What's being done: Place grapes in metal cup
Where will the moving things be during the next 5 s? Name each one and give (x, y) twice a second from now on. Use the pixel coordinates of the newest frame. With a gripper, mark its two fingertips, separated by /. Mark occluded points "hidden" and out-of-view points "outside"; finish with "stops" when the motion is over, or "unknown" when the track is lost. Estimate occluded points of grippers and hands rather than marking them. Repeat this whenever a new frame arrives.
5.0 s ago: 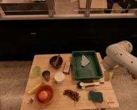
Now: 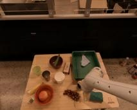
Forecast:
robot's right gripper: (84, 98)/(78, 83) (82, 99)/(76, 84) (81, 99)/(75, 84) (81, 99)/(75, 85) (78, 95)/(76, 90) (78, 93)/(77, 92) (78, 90)/(77, 89) (78, 92)/(76, 86) (80, 96)/(74, 83) (79, 99)/(72, 83) (73, 103)/(67, 86)

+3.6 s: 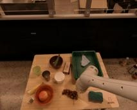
bunch of dark grapes: (70, 94) (70, 94) (70, 94) (69, 94) (69, 94) (69, 94) (68, 93) (68, 93) (67, 93) stops
robot's right gripper: (78, 93)/(75, 85) (80, 97)/(73, 82) (79, 100)/(72, 83) (72, 103)/(67, 86) (70, 102)/(69, 85) (70, 101)/(70, 84) (70, 99)/(69, 87) (69, 94)/(69, 91) (69, 91)/(69, 90) (68, 91)/(67, 88) (67, 95)/(67, 85)

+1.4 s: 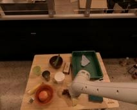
bunch of dark grapes: (70, 94) (69, 94) (69, 94) (68, 93) (68, 93) (67, 93) (67, 92) (67, 92) (66, 92) stops
robot's right gripper: (73, 103)/(67, 86) (70, 102)/(68, 85) (70, 101)/(70, 84) (70, 100)/(70, 86) (69, 95)/(69, 90) (69, 91)/(69, 90) (68, 91)/(68, 89) (67, 94)/(67, 85) (66, 91)/(66, 88) (66, 90)/(66, 89) (65, 89)/(65, 87)

